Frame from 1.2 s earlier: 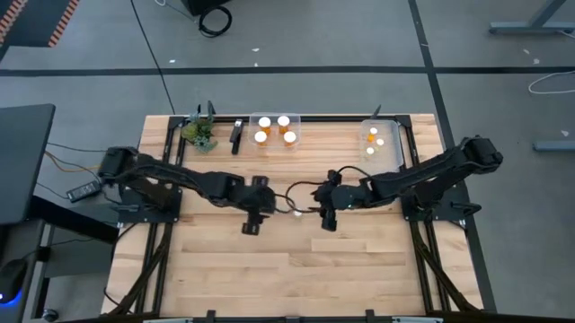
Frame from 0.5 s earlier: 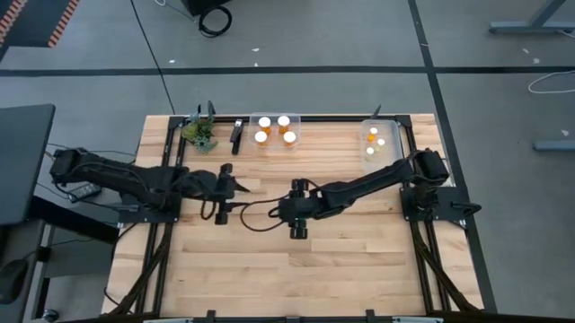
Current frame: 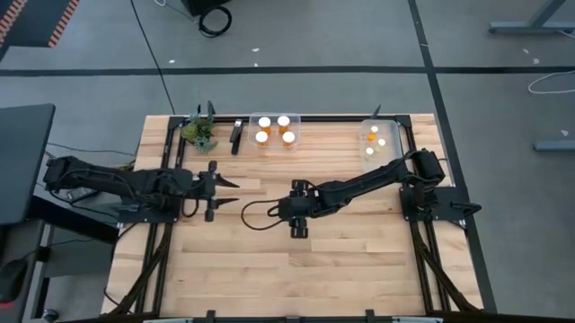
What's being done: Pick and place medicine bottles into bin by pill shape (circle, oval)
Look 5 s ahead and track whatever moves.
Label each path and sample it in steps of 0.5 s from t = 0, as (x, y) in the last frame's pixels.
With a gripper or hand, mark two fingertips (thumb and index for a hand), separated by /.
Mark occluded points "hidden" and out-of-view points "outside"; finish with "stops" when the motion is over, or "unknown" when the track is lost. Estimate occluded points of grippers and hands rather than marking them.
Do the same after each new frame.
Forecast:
robot's left gripper: (241, 186)/(240, 198) (236, 183)/(236, 194) (236, 184)/(236, 195) (236, 188)/(235, 198) (232, 190)/(232, 197) stops
robot's right gripper: (289, 217)/(289, 203) (291, 217)/(292, 203) (296, 219)/(297, 206) (296, 215)/(297, 208) (302, 202)/(303, 195) (322, 176)/(325, 169) (354, 150)/(361, 146) (364, 141)/(370, 138) stops

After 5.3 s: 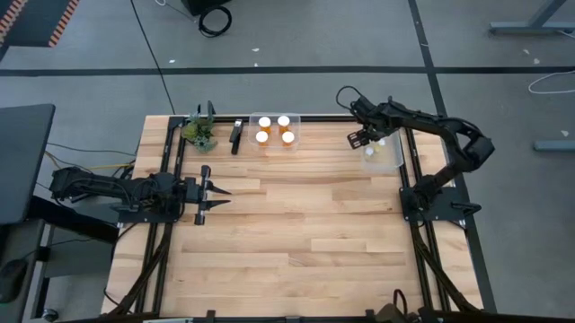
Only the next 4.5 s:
human hand: outside outside outside outside outside outside (0, 302)/(3, 283) (0, 298)/(3, 279) (0, 292)/(5, 273) (0, 285)/(6, 267)
robot's right gripper: (364, 141)/(373, 137) (362, 131)/(371, 126) (351, 162)/(354, 155) (355, 174)/(356, 168) (360, 167)/(361, 163) stops

